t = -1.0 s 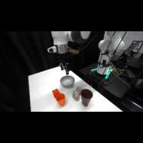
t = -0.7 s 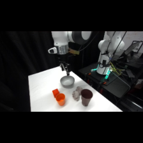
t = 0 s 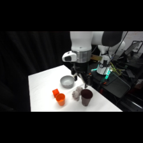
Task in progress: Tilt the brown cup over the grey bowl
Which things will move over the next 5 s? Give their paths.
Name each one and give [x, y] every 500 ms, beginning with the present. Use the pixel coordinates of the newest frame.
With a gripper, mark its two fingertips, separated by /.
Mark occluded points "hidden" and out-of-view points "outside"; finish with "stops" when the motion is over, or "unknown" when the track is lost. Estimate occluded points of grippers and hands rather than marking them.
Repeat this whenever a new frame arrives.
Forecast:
brown cup: [86, 97] [86, 97] [86, 97] [86, 97] [84, 95] [77, 85] [70, 76] [63, 74] [62, 73] [64, 76] [74, 87]
gripper: [76, 80]/[86, 87] [87, 89]/[100, 96] [88, 93]/[99, 101] [87, 96]/[93, 101] [87, 97]/[87, 98] [81, 86]/[81, 86] [72, 73]/[73, 73] [65, 71]/[65, 71] [63, 68]/[63, 68] [63, 69]/[63, 69] [73, 78]/[73, 78]

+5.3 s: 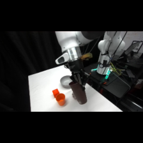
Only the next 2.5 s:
brown cup: [78, 93] [80, 94] [81, 95] [81, 100] [80, 100] [79, 99]
gripper: [83, 89]/[83, 89] [82, 92]/[82, 92] [87, 96]/[87, 97] [86, 102]/[86, 102] [83, 102]/[83, 102] [80, 100]/[85, 104]

